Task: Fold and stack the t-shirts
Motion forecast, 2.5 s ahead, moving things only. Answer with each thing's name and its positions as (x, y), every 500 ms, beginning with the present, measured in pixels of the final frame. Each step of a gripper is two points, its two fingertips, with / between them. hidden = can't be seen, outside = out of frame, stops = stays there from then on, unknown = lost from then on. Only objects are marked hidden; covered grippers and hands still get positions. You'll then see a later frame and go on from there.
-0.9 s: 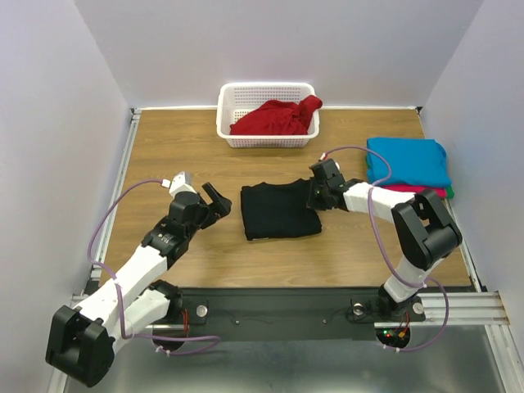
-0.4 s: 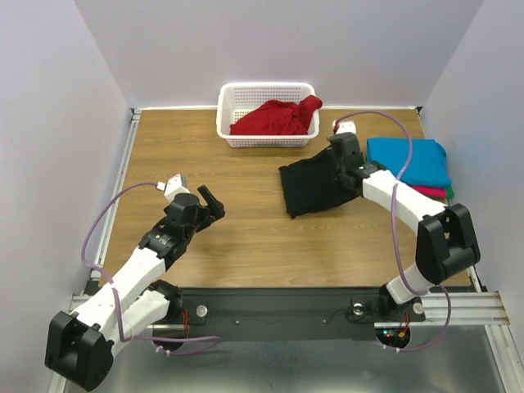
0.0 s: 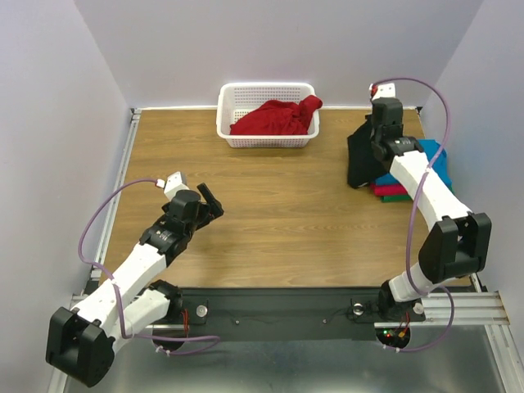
black folded t-shirt: (370, 153) (380, 136) (391, 139) (396, 148) (400, 153) (400, 153)
right gripper: (373, 129)/(376, 128) (388, 109)/(391, 107) (405, 108)/(409, 106) (413, 123)/(417, 121) (411, 135)/(445, 132) (388, 155)/(417, 163)

